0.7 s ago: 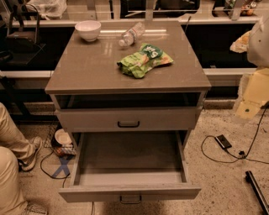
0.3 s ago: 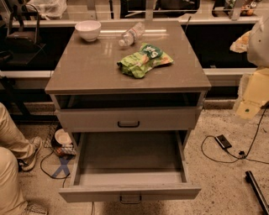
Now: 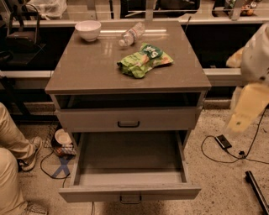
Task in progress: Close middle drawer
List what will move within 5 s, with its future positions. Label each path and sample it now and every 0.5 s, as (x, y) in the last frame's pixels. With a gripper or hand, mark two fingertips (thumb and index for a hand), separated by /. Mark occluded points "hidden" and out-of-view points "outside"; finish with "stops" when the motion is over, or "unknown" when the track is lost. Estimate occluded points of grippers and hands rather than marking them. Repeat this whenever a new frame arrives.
gray drawer with black handle: (130, 166) (130, 166) (130, 166) (130, 166) (130, 166) (130, 166) (130, 166) (130, 166) (130, 166) (130, 165) (130, 158)
robot gripper: (232, 135)/(227, 130) (196, 167)/(193, 162) (182, 181)/(179, 176) (177, 185)/(174, 180) (171, 195)/(169, 190) (166, 206)/(164, 202) (162, 210)/(160, 206) (159, 213)/(156, 209) (156, 213)/(153, 210) (155, 210)/(153, 206) (154, 195)/(152, 191)
human hand: outside outside outside outside outside outside outside outside outside (8, 96)/(10, 104) (6, 85)/(10, 93)

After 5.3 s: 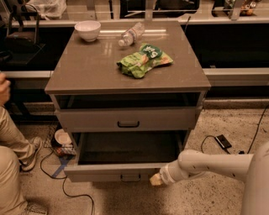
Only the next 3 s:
gray drawer with black handle: (130, 153) (130, 150) (130, 147) (130, 145) (130, 142) (130, 140) (130, 138)
robot gripper: (152, 184)/(150, 180) (152, 183)/(150, 179) (153, 179)/(151, 175) (155, 174)/(153, 169) (155, 168)/(153, 163) (154, 161)/(153, 156) (153, 154)/(152, 149)

